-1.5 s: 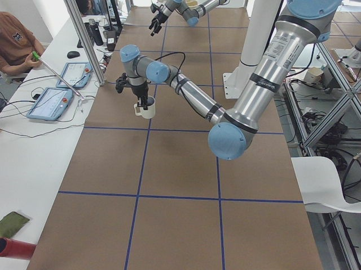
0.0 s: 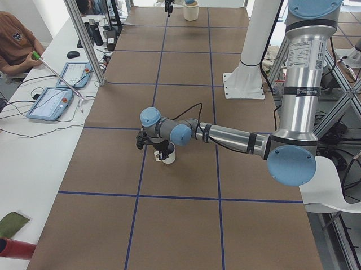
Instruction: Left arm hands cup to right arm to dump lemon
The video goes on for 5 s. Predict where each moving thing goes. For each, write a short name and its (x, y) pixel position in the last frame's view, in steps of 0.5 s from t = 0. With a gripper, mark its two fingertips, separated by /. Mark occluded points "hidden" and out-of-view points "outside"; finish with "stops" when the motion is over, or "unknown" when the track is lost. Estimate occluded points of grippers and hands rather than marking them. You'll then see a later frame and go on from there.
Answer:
white mug with handle: (167, 154) (171, 154) (175, 154) hidden hidden hidden hidden (175, 154) hidden hidden hidden
robot's left gripper: (167, 157)/(167, 156) (172, 155)/(172, 155) (175, 156)/(175, 155) (173, 157)/(175, 144) (159, 167)/(162, 150) (150, 189)/(153, 170) (146, 187)/(149, 167) (144, 189)/(149, 170) (148, 197)/(153, 178) (149, 201)/(155, 181) (154, 201)/(159, 181)
robot's right gripper: (171, 20)/(168, 15) (171, 20)/(168, 15) (171, 19)/(168, 14) (170, 19)/(168, 14) (172, 14)/(170, 10) (179, 12)/(178, 8) (183, 13)/(182, 8) stops

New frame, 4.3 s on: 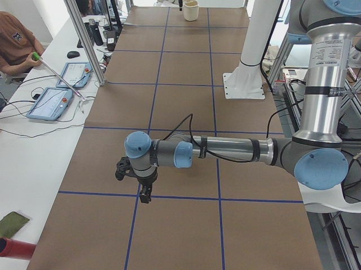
robot's left gripper: (149, 199)/(154, 180) (152, 201)/(157, 181) (155, 202)/(159, 181) (159, 204)/(163, 183) (159, 204)/(164, 183) (159, 203)/(164, 183) (159, 202)/(163, 182) stops

